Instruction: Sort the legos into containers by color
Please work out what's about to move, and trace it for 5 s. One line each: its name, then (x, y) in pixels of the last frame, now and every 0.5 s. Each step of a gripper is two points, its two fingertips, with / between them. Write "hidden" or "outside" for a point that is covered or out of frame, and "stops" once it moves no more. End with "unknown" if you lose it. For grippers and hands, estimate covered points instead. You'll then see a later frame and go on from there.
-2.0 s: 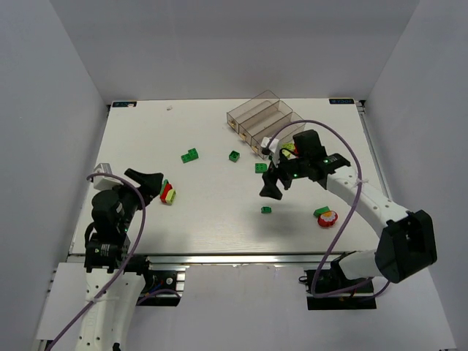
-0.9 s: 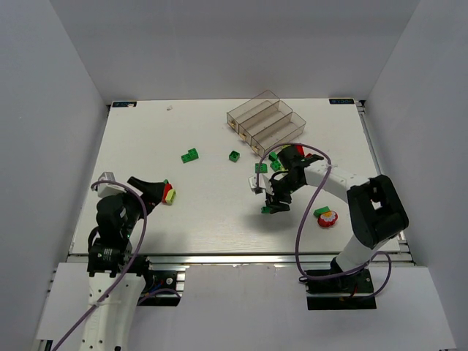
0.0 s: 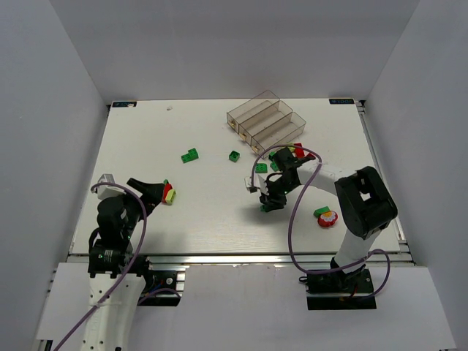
small green brick: (265, 208) (262, 188) (268, 133) hidden (272, 140) hidden (272, 140) stops
robot's left gripper: (148, 197)/(162, 184) (149, 198)/(162, 184) (150, 198)/(163, 185) (150, 199)/(163, 185) (151, 200)/(163, 185) (151, 204)/(163, 189) (147, 187)/(166, 172) (161, 192)/(184, 190) (154, 188)/(176, 192) (160, 194)/(179, 199) (165, 193)/(179, 195)
robot's right gripper: (265, 211)/(264, 205) (257, 188)/(257, 185) (272, 133)/(274, 131) (272, 127)/(275, 126) (270, 132)/(278, 127) (268, 143)/(276, 127) (267, 159)/(274, 141) stops

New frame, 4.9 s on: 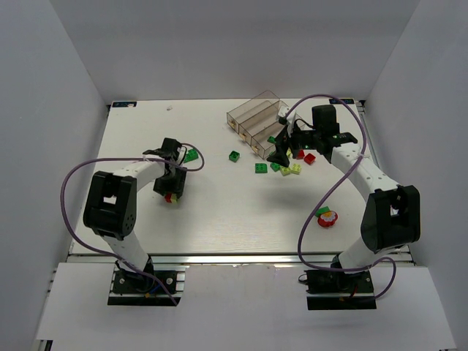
long green brick: hidden hidden (213, 159) (222, 159) (221, 157) (222, 155) stops
long red brick: (168, 195) (188, 176) (215, 165) (225, 167) (224, 164) (225, 162) (224, 160) stops
curved lime brick: (174, 197) (195, 176) (220, 174) (229, 177) (228, 174) (229, 172) (228, 170) stops
robot's left gripper: (164, 194)/(178, 196) (188, 174)/(200, 171) (218, 170)/(225, 172) (226, 170)/(235, 177) (223, 166)/(233, 173) (224, 165)/(235, 172) (223, 162)/(234, 168) stops
robot's right gripper: (267, 158)/(274, 140) (255, 173)/(260, 159) (239, 163)/(244, 167) (235, 162)/(239, 173) (232, 165)/(237, 177) (230, 165)/(234, 178) (229, 165)/(234, 180) (228, 161)/(233, 176) (228, 161)/(233, 174) stops

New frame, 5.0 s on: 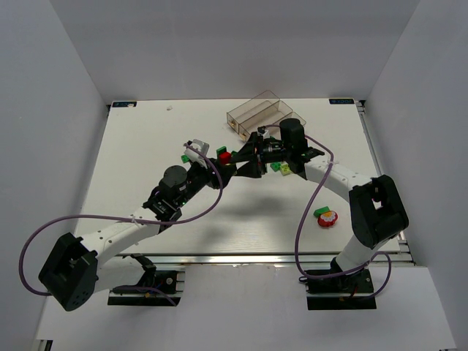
long green brick: (222, 151) (221, 150) (223, 149) (231, 148) (241, 152) (248, 156) (247, 158) (247, 159) (246, 155) stops
long red brick: (225, 158) (225, 157) (227, 155) (236, 154) (247, 152) (255, 153) stops
curved lime brick: (230, 168) (231, 167) (233, 164) (242, 159) (254, 155) (262, 152) (260, 152) stops
robot's left gripper: (223, 160)/(236, 166) (223, 159)/(236, 165) (214, 156)/(234, 164) (201, 152)/(221, 156) (213, 151)/(232, 145) (227, 160)/(242, 152) (239, 162)/(250, 157) (241, 164)/(251, 159) stops
robot's right gripper: (228, 162)/(232, 173) (228, 161)/(231, 172) (231, 158)/(234, 168) (241, 155)/(242, 158) (253, 157)/(257, 146) (259, 158)/(261, 143) (258, 159)/(259, 144) (257, 159)/(258, 144) stops

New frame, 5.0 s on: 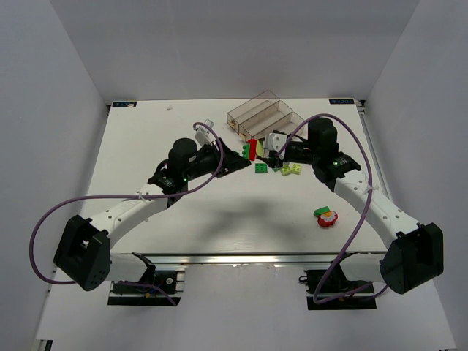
long green brick: (246, 152) (246, 151) (235, 145) (225, 144) (216, 144) (211, 146) (211, 147) (211, 146) (215, 149) (224, 155) (231, 157)
long red brick: (252, 150) (252, 150) (240, 144) (231, 142) (222, 141) (216, 143) (216, 144) (217, 144) (221, 146) (230, 153) (237, 155)
curved lime brick: (260, 149) (260, 149) (259, 148) hidden hidden hidden hidden hidden (270, 123) stops
robot's left gripper: (244, 164)/(250, 162) (243, 163)/(247, 161) (232, 157)/(237, 155) (229, 156)/(233, 154) (218, 156)/(223, 154) (210, 158)/(216, 155) (211, 158)/(217, 156) (211, 160)/(216, 157) (211, 159)/(217, 156) (219, 164)/(223, 163) (229, 168)/(232, 169)
robot's right gripper: (255, 156)/(257, 141) (256, 156)/(258, 141) (258, 155)/(260, 140) (264, 149)/(269, 135) (265, 116)/(274, 110) (257, 121)/(266, 119) (259, 119)/(268, 116) (267, 113)/(277, 110) (261, 120)/(274, 115) (261, 106)/(266, 102) (250, 155)/(246, 149)

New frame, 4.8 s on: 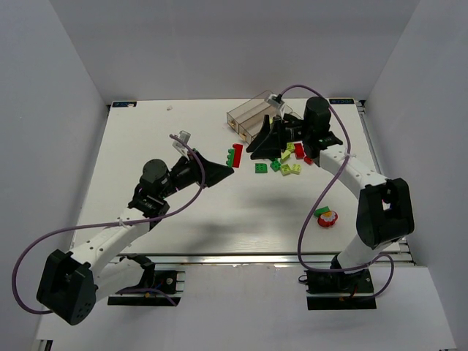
long green brick: (230, 157) (232, 157) (233, 157) (233, 158) (229, 157) (221, 153) (213, 152) (208, 153) (206, 154) (207, 154) (218, 156)
long red brick: (237, 155) (238, 155) (239, 154) (239, 156) (240, 157) (245, 141) (253, 117) (248, 107) (242, 109) (239, 114) (239, 116)
robot's left gripper: (229, 168)/(233, 169) (231, 167)/(235, 168) (232, 167)/(235, 169) (232, 167)/(235, 169) (228, 168)/(232, 170) (219, 164)/(224, 165) (211, 162)/(217, 162) (207, 162)/(213, 161) (206, 165)/(211, 164) (207, 162)/(212, 161) (219, 168)/(224, 167)
robot's right gripper: (250, 155)/(246, 150) (242, 159)/(237, 153) (238, 158)/(234, 153) (235, 158)/(234, 156) (236, 159)/(234, 157) (244, 154)/(242, 152) (251, 117)/(256, 113) (245, 108)/(251, 105) (238, 106)/(244, 102) (234, 109)/(248, 100) (263, 89)/(269, 83)

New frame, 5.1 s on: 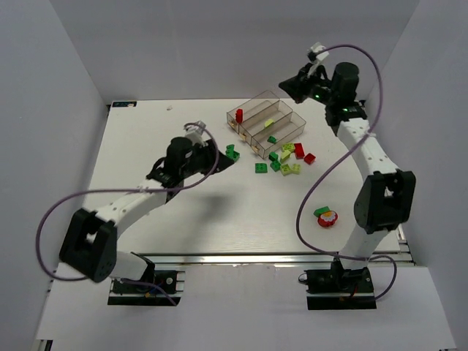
long green brick: (230, 152) (260, 135) hidden hidden (263, 145) stops
square green brick: (275, 166) (275, 166) (275, 166) (275, 166) (275, 166) (275, 166) (275, 166) hidden hidden hidden (273, 156)
robot's left gripper: (227, 162)/(233, 161) (251, 142)/(258, 144) (256, 136)/(264, 137) (260, 138)/(270, 140) (265, 124)/(266, 125) (210, 148)/(226, 145) (190, 173)/(203, 166) (190, 176)/(204, 168) (190, 178)/(204, 171) (190, 178)/(205, 171) (195, 177)/(209, 170)
robot's right gripper: (279, 85)/(279, 85) (301, 113)/(301, 113) (307, 115)/(307, 115) (306, 119)/(307, 119) (298, 137)/(308, 128) (275, 163)/(284, 151) (270, 161)/(281, 153) (269, 168)/(278, 161) (270, 169)/(279, 163) (272, 169)/(278, 165) (273, 166)/(277, 160)

